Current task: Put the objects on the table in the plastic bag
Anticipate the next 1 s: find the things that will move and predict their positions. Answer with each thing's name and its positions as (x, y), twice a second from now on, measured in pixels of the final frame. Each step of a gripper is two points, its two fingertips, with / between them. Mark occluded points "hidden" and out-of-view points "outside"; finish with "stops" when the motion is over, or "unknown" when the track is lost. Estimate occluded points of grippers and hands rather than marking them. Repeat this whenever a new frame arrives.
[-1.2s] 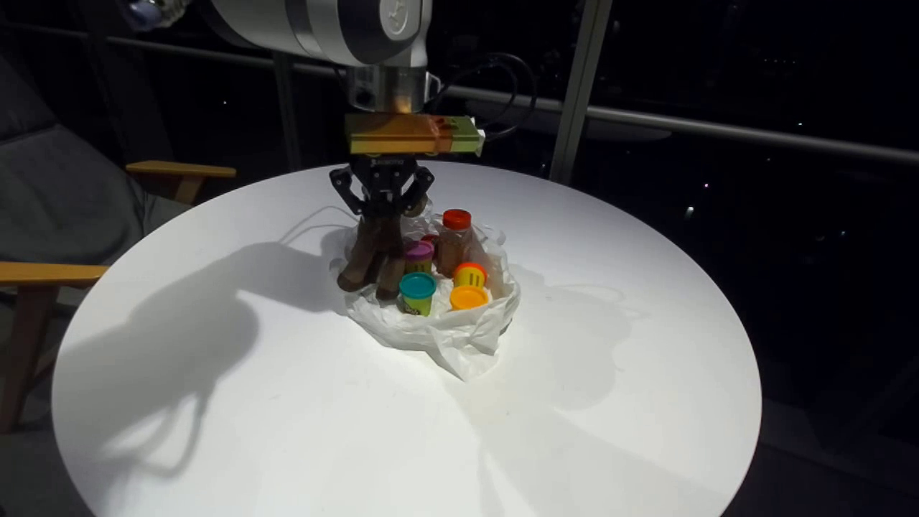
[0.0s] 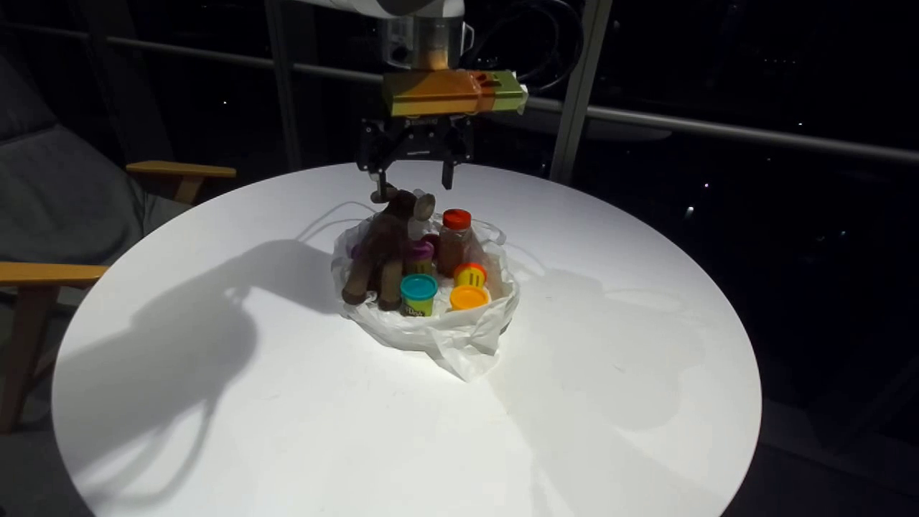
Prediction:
gripper: (444, 188)/(386, 197) (467, 148)/(403, 149) (422, 82)/(359, 89)

